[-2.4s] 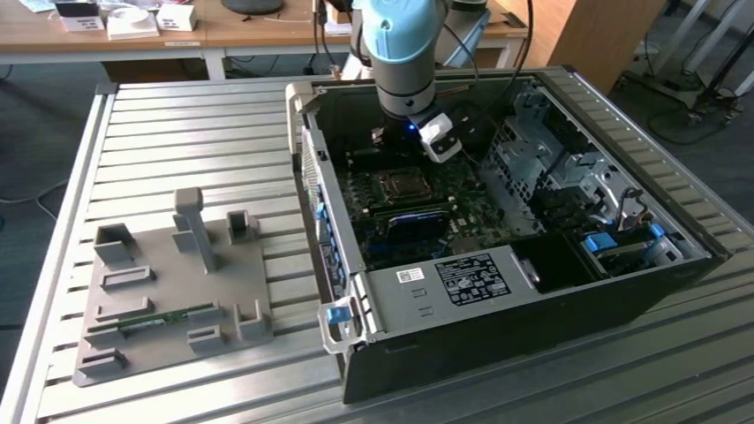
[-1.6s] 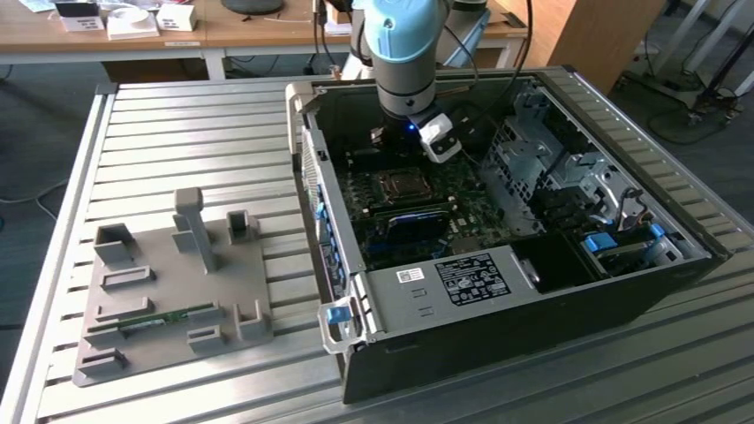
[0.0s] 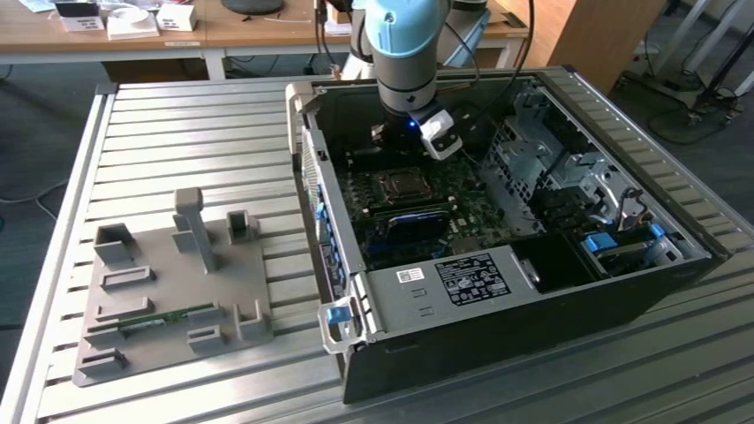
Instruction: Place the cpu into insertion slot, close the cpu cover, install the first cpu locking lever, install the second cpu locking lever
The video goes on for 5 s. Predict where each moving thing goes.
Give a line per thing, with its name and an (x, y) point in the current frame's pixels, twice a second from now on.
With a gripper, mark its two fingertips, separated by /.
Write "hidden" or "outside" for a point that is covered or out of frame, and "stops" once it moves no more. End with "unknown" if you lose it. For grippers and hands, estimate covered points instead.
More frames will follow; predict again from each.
gripper: (414, 155)/(413, 155) (414, 155)/(413, 155) (412, 159)/(412, 159) (411, 160)/(411, 160) (410, 164)/(410, 164) (408, 171)/(408, 171) (403, 175)/(403, 175) stops

